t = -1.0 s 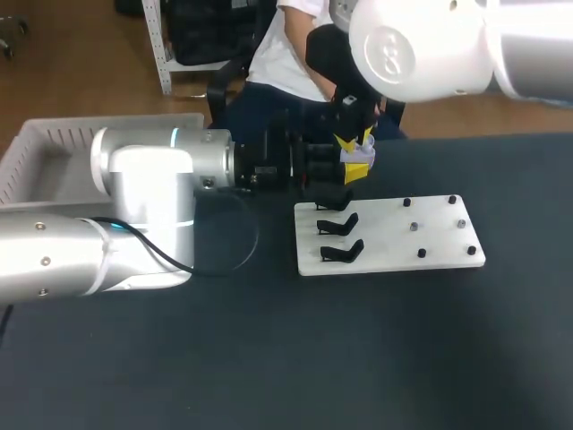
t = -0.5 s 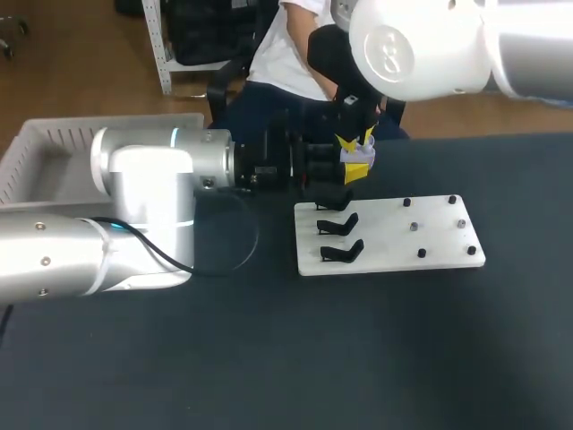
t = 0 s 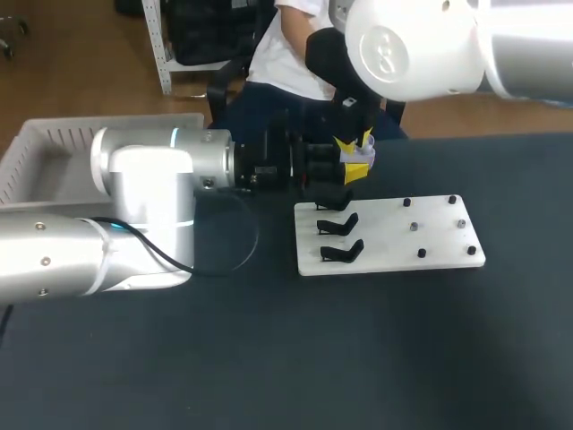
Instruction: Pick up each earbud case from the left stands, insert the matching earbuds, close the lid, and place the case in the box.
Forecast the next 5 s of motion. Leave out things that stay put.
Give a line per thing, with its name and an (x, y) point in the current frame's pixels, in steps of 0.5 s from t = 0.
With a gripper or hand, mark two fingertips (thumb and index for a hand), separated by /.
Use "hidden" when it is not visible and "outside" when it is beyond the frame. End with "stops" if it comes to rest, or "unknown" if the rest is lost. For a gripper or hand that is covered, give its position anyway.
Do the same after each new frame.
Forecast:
human hand: outside outside outside outside outside outside outside (367, 79)/(361, 92) (339, 116)/(327, 127) (319, 141)/(307, 148) (319, 136)/(306, 143)
robot's right gripper: (351, 150)/(357, 145) (351, 151)/(357, 146) (351, 152)/(358, 147) (351, 155)/(358, 149) (350, 154)/(358, 147) (347, 155)/(360, 145) (348, 149)/(361, 139) (356, 128)/(372, 118) (366, 124)/(384, 116) (360, 136)/(379, 129) (369, 137)/(390, 130)

